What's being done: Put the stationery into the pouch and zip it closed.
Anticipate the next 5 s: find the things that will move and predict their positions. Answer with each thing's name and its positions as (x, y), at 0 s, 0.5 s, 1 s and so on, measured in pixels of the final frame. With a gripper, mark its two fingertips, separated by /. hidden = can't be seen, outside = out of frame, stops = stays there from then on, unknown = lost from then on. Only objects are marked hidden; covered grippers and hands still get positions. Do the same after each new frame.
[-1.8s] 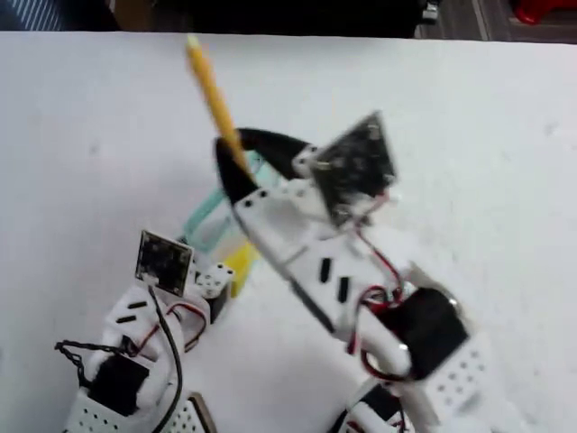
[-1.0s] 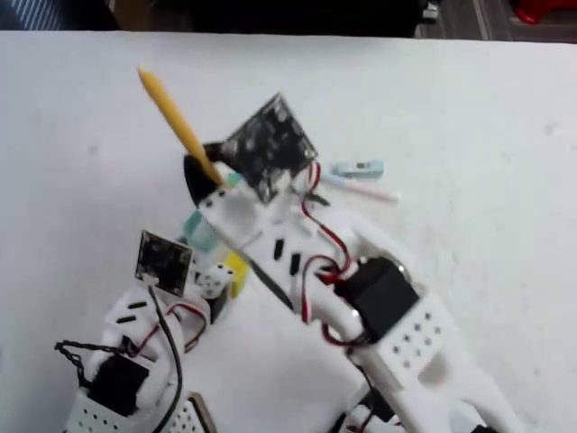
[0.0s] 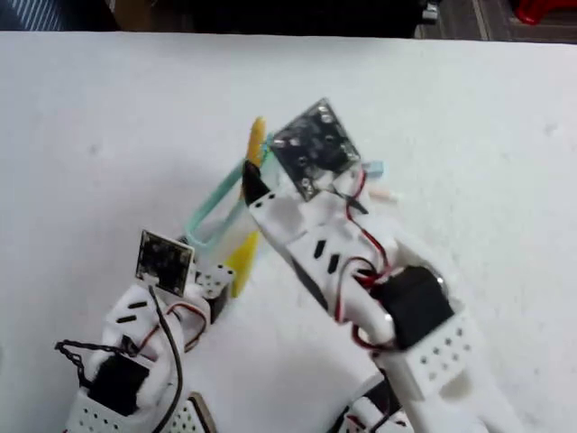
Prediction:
orange pen: (251, 170) (250, 182) (253, 188) hidden hidden hidden hidden hidden hidden hidden hidden
white marker: (346, 184) hidden hidden hidden (346, 184) (346, 184) (346, 184) (346, 185) (344, 188) (345, 191) (352, 163)
right gripper: (247, 161)/(265, 152) (265, 106)/(287, 97) (226, 126)/(236, 122) (251, 122)/(262, 116) (320, 141)/(343, 132) (351, 174)/(378, 157) (342, 192)/(364, 170) (337, 197)/(354, 178) (337, 194)/(347, 182) (340, 193)/(348, 184) (348, 168)/(358, 159)

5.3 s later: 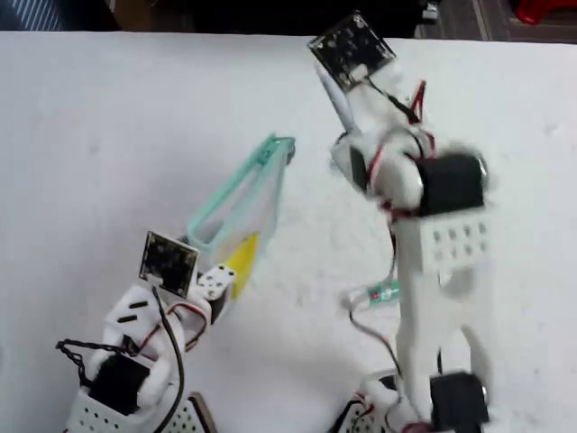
white marker: (352, 131) (366, 142) (379, 148) (390, 136) (390, 138) (390, 139) (390, 139) (390, 139) (387, 137) (309, 110) (223, 108)
left gripper: (225, 222)/(258, 232) (225, 222)/(258, 232) (225, 222)/(258, 232) (225, 222)/(258, 232) (225, 222)/(258, 232) (225, 222)/(258, 232) (225, 222)/(258, 232) (225, 222)/(258, 232) (225, 222)/(259, 233) (225, 223)/(265, 238) (225, 224)/(267, 239)
right gripper: (346, 137)/(362, 129) (354, 150)/(377, 145) (361, 157)/(391, 155) (366, 146)/(396, 147) (367, 148)/(396, 149) (367, 149)/(396, 150) (367, 149)/(396, 150) (367, 149)/(396, 150) (359, 149)/(391, 150) (291, 120)/(318, 116) (212, 119)/(232, 112)

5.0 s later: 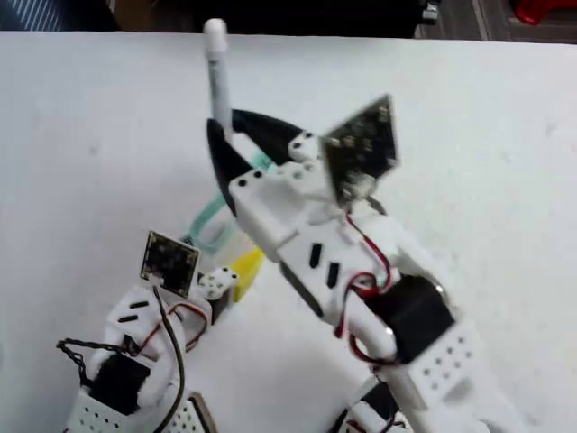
green and white glue stick: hidden hidden hidden (372, 295) (372, 295) (372, 295) (372, 295) hidden hidden hidden (225, 150)
right gripper: (212, 119)/(232, 112) (225, 153)/(266, 131) (249, 189)/(306, 153) (313, 222)/(369, 180) (366, 221)/(411, 193) (364, 267)/(394, 234) (362, 312)/(376, 274) (363, 307)/(369, 282) (384, 269)/(391, 251) (380, 149)/(402, 136) (188, 157)/(216, 123)

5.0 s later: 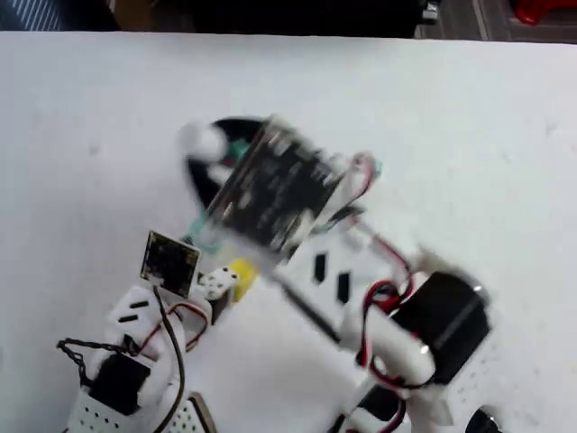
green and white glue stick: (225, 150) (196, 186) (209, 198) hidden hidden hidden hidden hidden hidden hidden hidden
right gripper: (188, 157)/(216, 123) (163, 189)/(193, 163) (170, 197)/(194, 170) (208, 172)/(248, 143) (270, 122)/(326, 98) (321, 136)/(359, 113) (343, 165)/(364, 139) (342, 176)/(357, 149) (342, 176)/(352, 156) (358, 156)/(367, 144) (388, 107)/(402, 99)

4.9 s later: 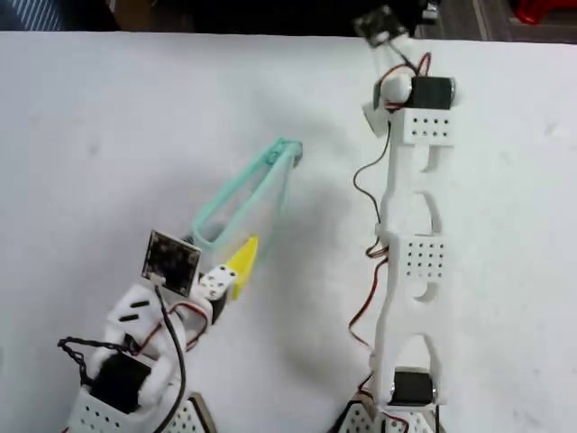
light blue eraser: hidden hidden (347, 160) (218, 177) (218, 185) hidden hidden hidden hidden hidden hidden
translucent teal zipper pouch: (249, 206) (249, 206) (250, 207) (250, 207) (250, 207) (250, 205) (246, 203) (247, 204) (267, 167) (300, 127) (293, 224)
left gripper: (226, 225)/(258, 235) (226, 224)/(261, 237) (225, 224)/(267, 240) (225, 223)/(266, 239) (225, 223)/(265, 239) (225, 223)/(264, 239) (224, 222)/(259, 236) (225, 225)/(258, 238) (223, 226)/(260, 241) (202, 222)/(245, 235) (157, 208)/(203, 207)
right gripper: (381, 124)/(394, 114) (368, 112)/(391, 103) (323, 144)/(359, 132) (195, 175)/(220, 157) (196, 179)/(221, 165) (225, 180)/(273, 151) (243, 159)/(296, 131) (242, 170)/(288, 155) (264, 144)/(284, 134) (281, 124)/(292, 112) (271, 240)/(275, 222)

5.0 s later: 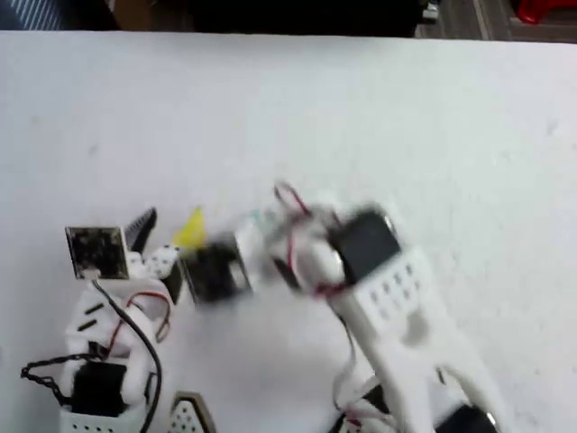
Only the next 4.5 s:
orange pen: hidden (321, 215) (329, 208) (329, 204) (330, 200) (330, 196) (335, 192) (340, 188) (337, 201) hidden
white marker: hidden (321, 223) (330, 216) (329, 212) (329, 208) (328, 204) (332, 200) (336, 196) (334, 209) hidden
green and white glue stick: hidden (341, 216) (350, 207) (350, 205) (350, 203) (350, 200) (352, 199) (355, 199) (353, 210) hidden
translucent teal zipper pouch: (293, 230) (328, 238) (329, 235) (328, 230) (326, 226) (325, 222) (327, 216) (329, 210) (331, 222) (318, 260)
left gripper: (154, 207)/(200, 206) (215, 226)/(258, 244) (223, 234)/(263, 256) (233, 239)/(267, 273) (243, 245)/(271, 290) (253, 251)/(275, 308) (218, 235)/(252, 275) (182, 219)/(229, 243) (197, 211)/(246, 245) (231, 230)/(277, 272)
right gripper: (270, 248)/(274, 229) (298, 268)/(300, 247) (293, 272)/(294, 253) (291, 267)/(293, 246) (288, 261)/(292, 239) (286, 255)/(290, 232) (294, 245)/(301, 222) (301, 235)/(311, 211) (307, 252)/(318, 228) (301, 282)/(308, 253)

